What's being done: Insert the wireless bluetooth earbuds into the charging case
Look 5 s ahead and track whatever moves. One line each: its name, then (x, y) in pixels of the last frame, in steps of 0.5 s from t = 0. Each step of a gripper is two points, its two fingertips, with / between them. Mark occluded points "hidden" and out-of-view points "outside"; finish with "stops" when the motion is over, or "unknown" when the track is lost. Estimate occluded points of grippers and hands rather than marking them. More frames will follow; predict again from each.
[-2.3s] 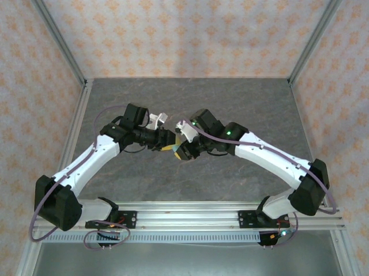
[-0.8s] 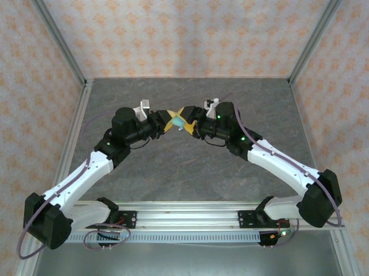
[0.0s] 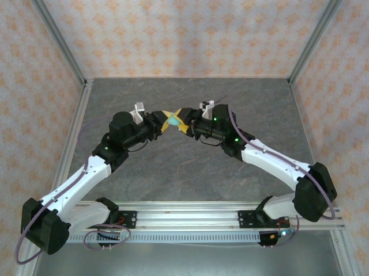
blue charging case: (174, 121) (171, 120) (183, 112) (184, 121) (182, 124) (182, 123) (182, 125) (180, 127) stops
robot's left gripper: (169, 118)/(170, 115) (167, 121)/(169, 113) (154, 114)/(165, 122) (169, 120)/(176, 134) (180, 122)/(183, 132) (182, 122)/(184, 129) (181, 125)/(183, 132) (178, 129)/(179, 136) (178, 130)/(179, 137) (177, 128)/(179, 134) (176, 126)/(178, 132)
robot's right gripper: (175, 115)/(177, 121) (173, 116)/(174, 120) (185, 110)/(187, 113) (186, 119)/(187, 122) (184, 121)/(185, 124) (184, 121)/(184, 124) (188, 116)/(192, 123) (188, 131)/(193, 126) (184, 137)/(189, 131) (185, 131)/(187, 129) (183, 127)/(185, 126)

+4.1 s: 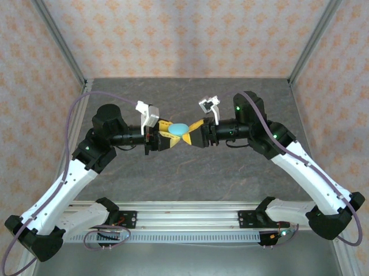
blue charging case: (179, 130) (178, 129) (178, 128) (178, 128) (178, 130) (173, 137) (168, 139) (166, 139) (165, 136) stops
robot's left gripper: (178, 130)/(179, 137) (177, 127)/(178, 133) (176, 127)/(178, 133) (178, 132)/(179, 139) (178, 134)/(179, 140) (173, 141)/(174, 146) (166, 143)/(168, 148) (165, 143)/(167, 147) stops
robot's right gripper: (184, 136)/(187, 131) (185, 130)/(187, 128) (182, 124)/(185, 123) (181, 118)/(186, 118) (182, 118)/(188, 118) (189, 105)/(199, 108) (186, 120)/(196, 124) (180, 123)/(187, 125) (179, 123)/(184, 125) (180, 126)/(184, 127) (181, 128)/(184, 129)

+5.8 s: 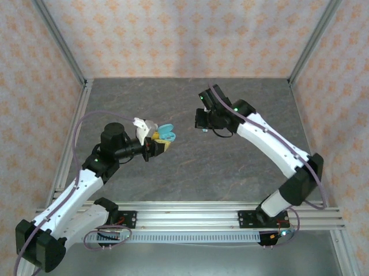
robot's right gripper: (199, 121)/(200, 121) (180, 130)/(181, 130) (173, 134)/(174, 134) (170, 137)/(171, 136) (168, 138)/(172, 136) (164, 139)/(173, 136) (183, 116)/(192, 115) (206, 119)/(213, 121) (201, 123)/(207, 122) (201, 127)/(206, 126) (202, 129)/(206, 128)

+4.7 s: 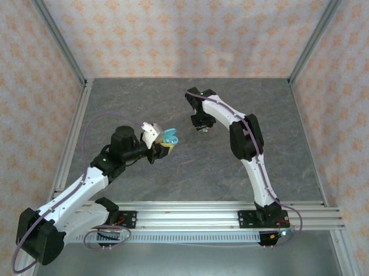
blue earbud: (205, 130) (205, 130) (205, 132) (200, 134) (195, 135) (190, 138) (182, 141) stops
robot's right gripper: (201, 129)/(206, 128) (202, 130)/(206, 129) (203, 130)/(205, 130) (202, 128)/(204, 128) (200, 127)/(201, 127) (187, 134)/(188, 135) (181, 137)/(182, 138) (180, 135)/(181, 135) (179, 136)/(180, 136) (178, 136)/(182, 137) (181, 131)/(186, 132)

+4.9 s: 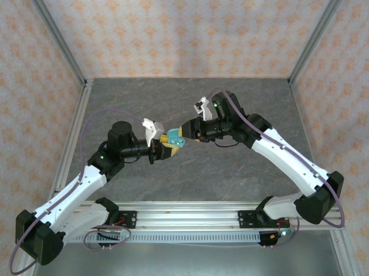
blue charging case: (176, 138) (175, 137) (175, 139) (176, 138) (176, 135) (176, 132) (175, 132) (179, 128) (182, 125) (180, 130) (183, 135)
robot's left gripper: (175, 142)/(177, 147) (175, 141)/(177, 146) (174, 139)/(176, 144) (175, 138)/(177, 143) (175, 134)/(177, 140) (175, 133)/(178, 138) (175, 132)/(178, 137) (166, 128)/(177, 145) (147, 132)/(164, 144) (135, 135)/(155, 143) (127, 135)/(149, 141)
robot's right gripper: (179, 134)/(185, 136) (184, 121)/(191, 124) (177, 128)/(184, 131) (179, 131)/(187, 135) (179, 125)/(184, 132) (176, 125)/(180, 132) (178, 128)/(180, 132) (180, 125)/(182, 128) (186, 122)/(189, 125) (182, 130)/(185, 132) (184, 131)/(192, 134)

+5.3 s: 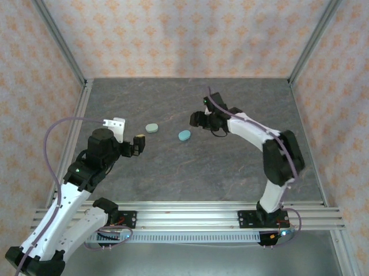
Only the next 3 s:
robot's left gripper: (118, 131)/(141, 136) (105, 128)/(128, 129) (99, 141)/(120, 137) (105, 136)/(125, 133) (112, 132)/(131, 130) (113, 129)/(133, 128) (113, 129)/(133, 128)
robot's right gripper: (193, 122)/(205, 125) (237, 117)/(258, 120) (251, 123)/(272, 128) (253, 130)/(272, 136) (256, 126)/(275, 133) stops

